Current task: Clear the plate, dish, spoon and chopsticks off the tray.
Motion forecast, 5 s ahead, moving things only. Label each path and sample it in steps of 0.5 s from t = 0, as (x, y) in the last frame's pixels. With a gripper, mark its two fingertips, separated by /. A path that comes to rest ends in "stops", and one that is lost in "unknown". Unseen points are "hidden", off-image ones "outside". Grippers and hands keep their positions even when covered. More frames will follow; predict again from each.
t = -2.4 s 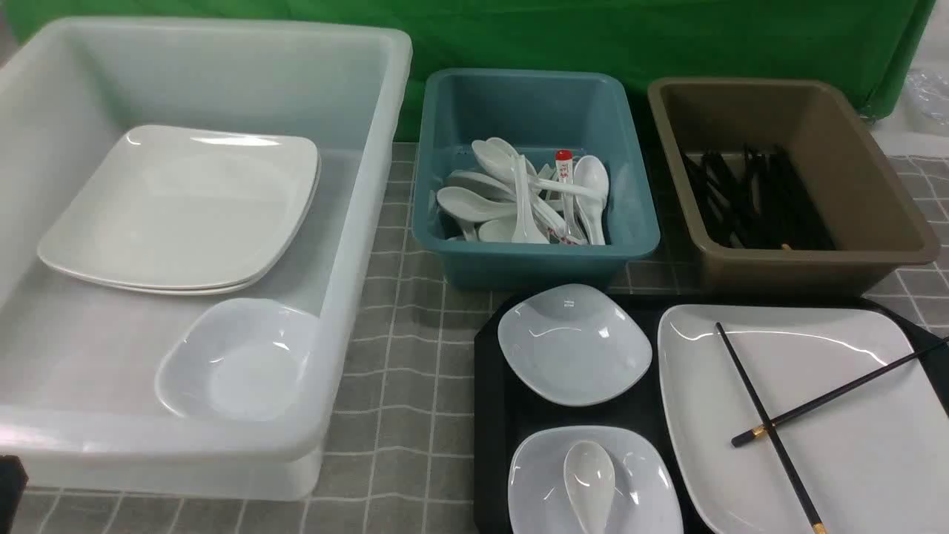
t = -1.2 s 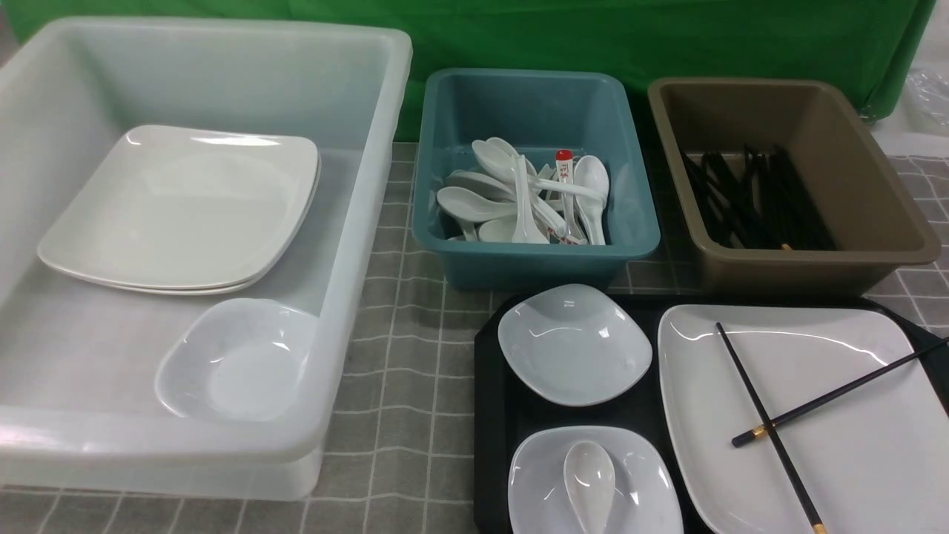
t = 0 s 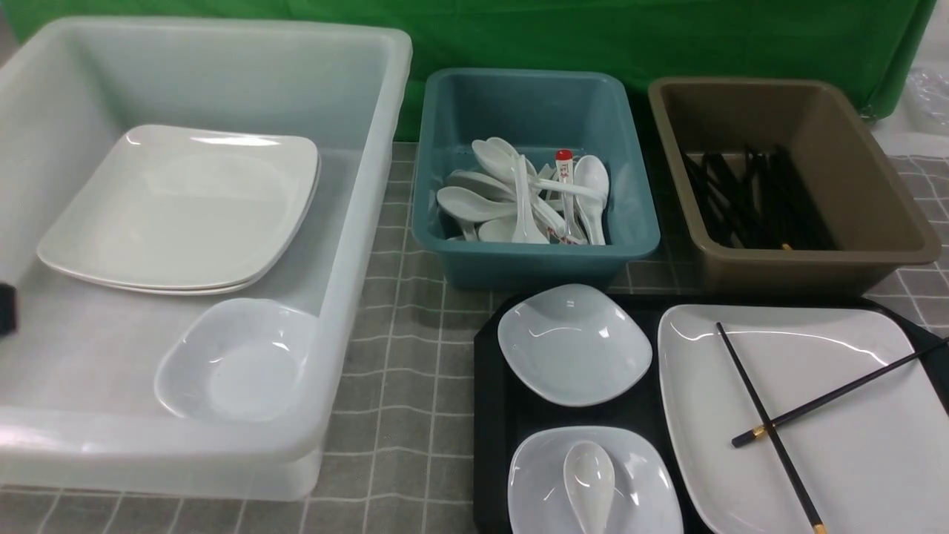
black chopstick with gold band: (773, 435) (773, 435) (773, 435) (789, 418) (809, 269) (789, 130) (771, 200) stops
black chopstick with gold band: (842, 392) (842, 392) (842, 392) (842, 392) (842, 392) (842, 392) (842, 392) (842, 392) (842, 392) (873, 326) (911, 244)
robot's left gripper: outside (251, 391)/(251, 391) (573, 390)/(573, 390) (599, 347)/(599, 347) (648, 148)/(648, 148) (633, 193)/(633, 193) (617, 212)/(617, 212) (569, 317)/(569, 317) (575, 323)/(575, 323) (570, 334)/(571, 334) (569, 338)/(569, 338)
robot's right gripper: outside (805, 358)/(807, 358) (741, 358)/(782, 358) (751, 365)/(758, 365) (799, 125)/(807, 125) (793, 21)/(805, 21) (819, 141)/(848, 140) (810, 364)/(881, 367) (836, 317)/(905, 343) (827, 368)/(889, 394) (863, 370)/(871, 373)

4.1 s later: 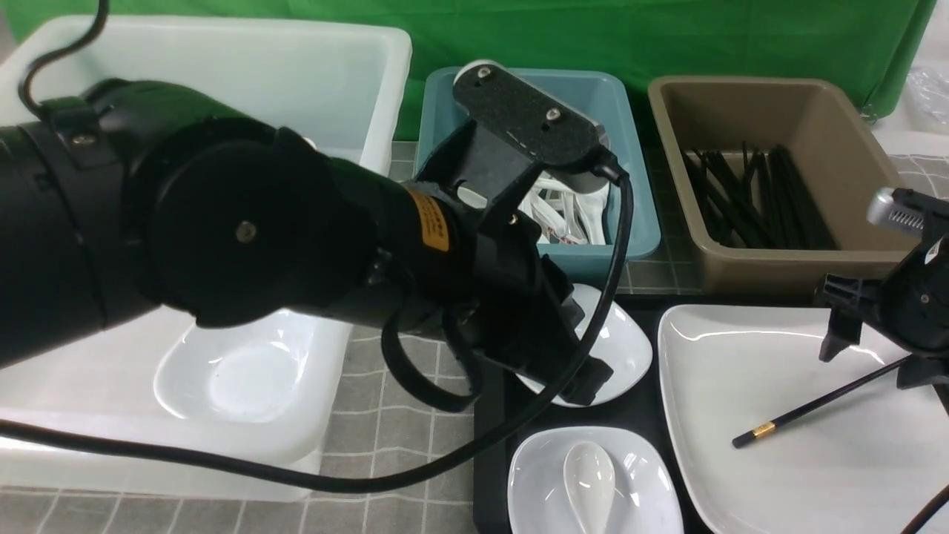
black chopstick with gold band: (842, 392) (880, 309) (919, 227) (913, 83) (774, 175) (744, 199) stops
white soup spoon: (590, 495) (590, 495) (590, 495) (590, 495) (590, 495) (590, 495) (590, 495) (580, 488) (571, 381) (588, 140) (537, 163)
robot's left gripper: (575, 323)/(575, 323) (569, 337)/(569, 337) (569, 338)/(569, 338) (631, 177)/(631, 177) (604, 266)/(604, 266) (514, 361)/(514, 361) (449, 409)/(449, 410) (440, 431)/(440, 431) (447, 418)/(447, 418) (524, 131)/(524, 131) (463, 228)/(463, 228)
robot's right gripper: (834, 318)/(903, 345) (836, 372)/(878, 390) (880, 349)/(888, 352) (929, 21)/(938, 23) (836, 69)/(879, 80) (761, 228)/(775, 227) (563, 492)/(617, 473) (570, 523)/(602, 513) (570, 441)/(582, 437) (608, 59)/(619, 60) (589, 63)/(613, 62)

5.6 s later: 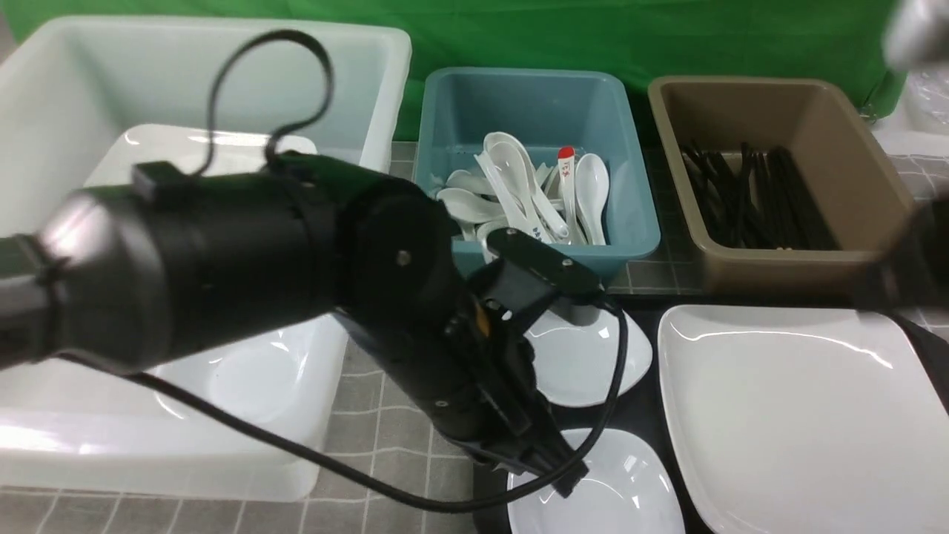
small white dish: (595, 492) (595, 492) (595, 492) (599, 504) (458, 220) (205, 255) (233, 340) (237, 356) (237, 356) hidden hidden
small white dish: (575, 344) (575, 344) (575, 344) (575, 344) (575, 344) (575, 344) (575, 344) (575, 344) (575, 344) (580, 340) (564, 293)
robot's left gripper: (530, 459)/(530, 460) (532, 425)/(569, 461) (539, 443)/(582, 482) (553, 474)/(562, 480) (395, 181)/(399, 182) (92, 264)/(96, 263) (162, 333)/(190, 325) (204, 197)/(243, 189) (560, 373)/(571, 383) (570, 374)/(611, 432) (600, 377)/(604, 382)
robot's right gripper: (855, 235)/(858, 234) (912, 472)/(916, 471) (912, 471)/(916, 470) (904, 455)/(908, 454) (769, 276)/(772, 274) (449, 126)/(453, 122) (344, 132)/(349, 129) (662, 73)/(667, 69) outside outside outside

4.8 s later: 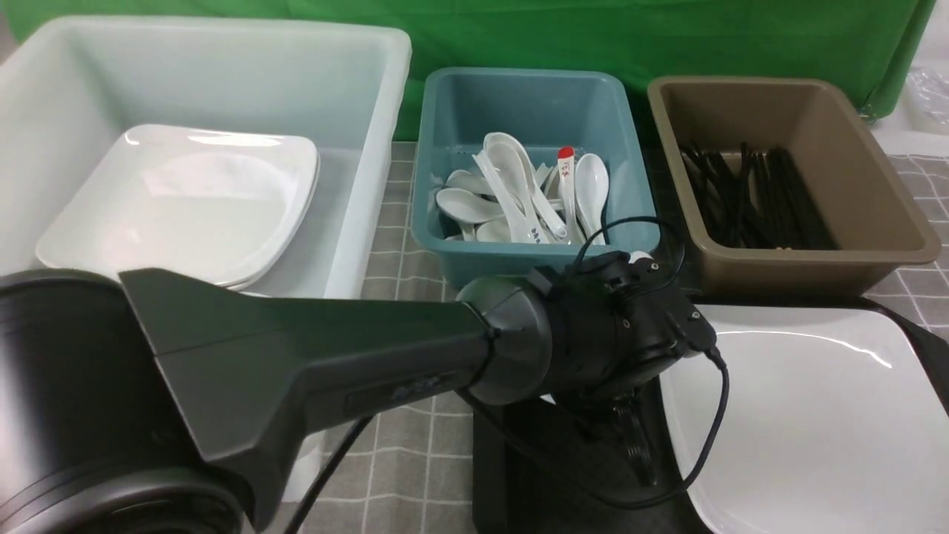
small white dish: (587, 334) (529, 233) (193, 200) (234, 350) (233, 353) (233, 353) (233, 353) hidden hidden (233, 353) (233, 353)
large white square plate: (811, 426) (804, 426) (804, 426) (804, 426) (804, 426) (804, 426) (804, 426) (804, 426) (803, 430) (752, 336) (540, 154)
robot's left gripper: (580, 387)/(603, 421) (600, 263)/(603, 266) (260, 174)/(264, 176) (272, 311)/(288, 318) (209, 227)/(283, 255) (556, 333)/(557, 334) (646, 355)/(684, 365) (650, 328)/(710, 343) (677, 344)/(697, 349) (702, 238)/(705, 239) outside
robot's right gripper: outside outside (615, 141)/(619, 140) (506, 147)/(509, 145) (657, 46)/(661, 44) outside outside outside outside outside outside

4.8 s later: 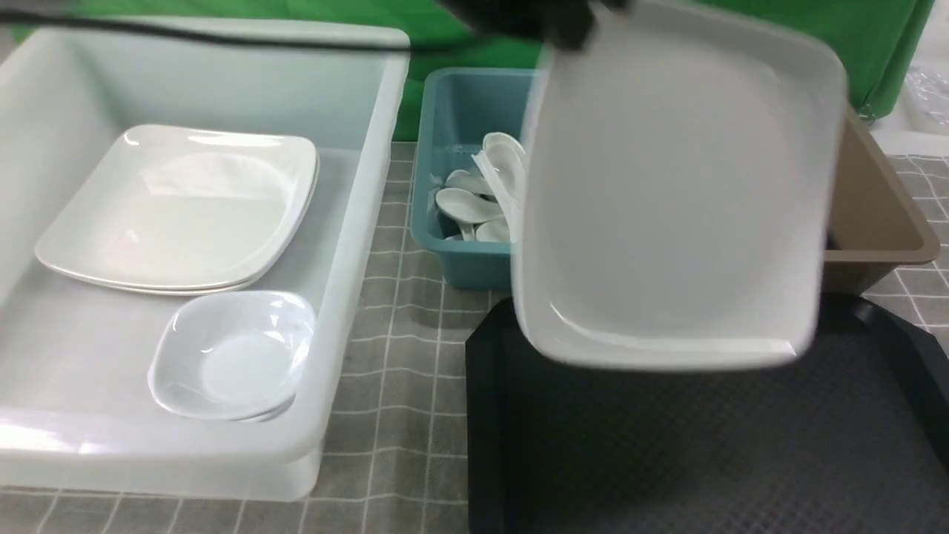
large white square plate: (678, 187) (333, 105) (139, 111) (157, 179) (174, 196) (184, 202) stops
robot's left gripper: (587, 33)/(590, 33) outside outside (31, 183)/(37, 176) (9, 210)/(58, 169) (73, 77)/(98, 59) outside (37, 271)/(37, 271) (73, 311)/(73, 311) (63, 297)/(63, 297) outside
robot's right gripper: outside outside outside outside (430, 12)/(433, 10) outside outside outside outside outside outside

